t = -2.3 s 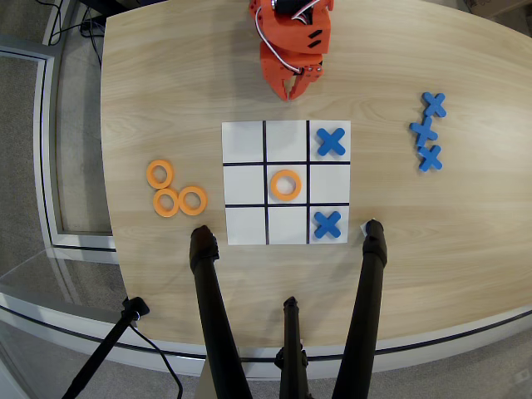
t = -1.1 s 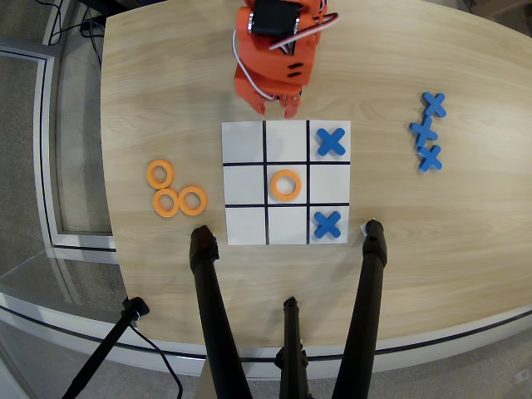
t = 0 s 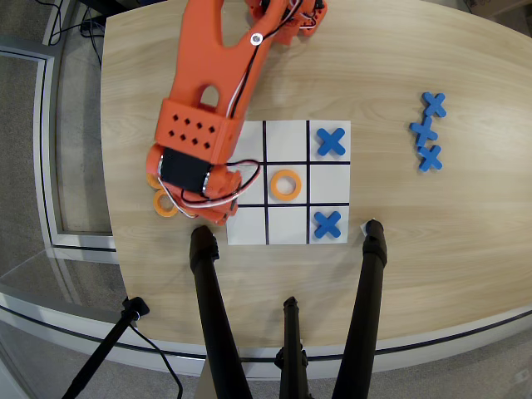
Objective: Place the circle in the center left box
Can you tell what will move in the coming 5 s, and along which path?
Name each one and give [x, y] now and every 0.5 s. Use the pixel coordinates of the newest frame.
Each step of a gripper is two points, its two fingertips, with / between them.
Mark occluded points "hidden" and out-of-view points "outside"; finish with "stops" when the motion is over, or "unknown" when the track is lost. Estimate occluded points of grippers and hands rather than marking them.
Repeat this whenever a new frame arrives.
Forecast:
orange ring: hidden hidden hidden hidden hidden hidden hidden [327, 161] [351, 173] [342, 177] [334, 180]
gripper: [212, 199]/[231, 209] [198, 199]/[215, 209] [197, 201]/[213, 210] [199, 199]/[215, 208] [205, 192]/[215, 197] [206, 191]/[209, 193] [266, 178]/[270, 179] [349, 150]/[353, 150] [355, 179]/[359, 179] [342, 180]/[345, 180] [342, 182]/[345, 182]

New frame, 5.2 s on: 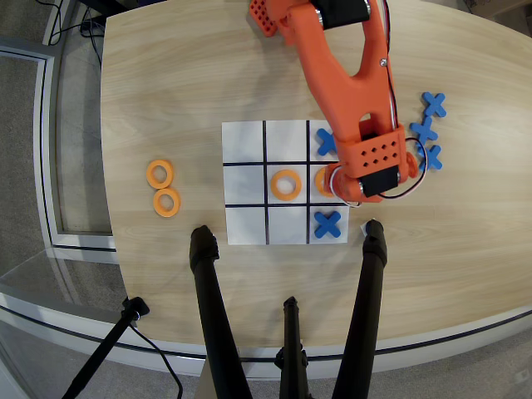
gripper: [341, 182]/[344, 182] [342, 184]/[346, 185] [338, 188]/[353, 189] [317, 141]/[337, 143] [297, 105]/[316, 106] [290, 97]/[290, 97] [248, 84]/[248, 84] [213, 19]/[213, 19] stops

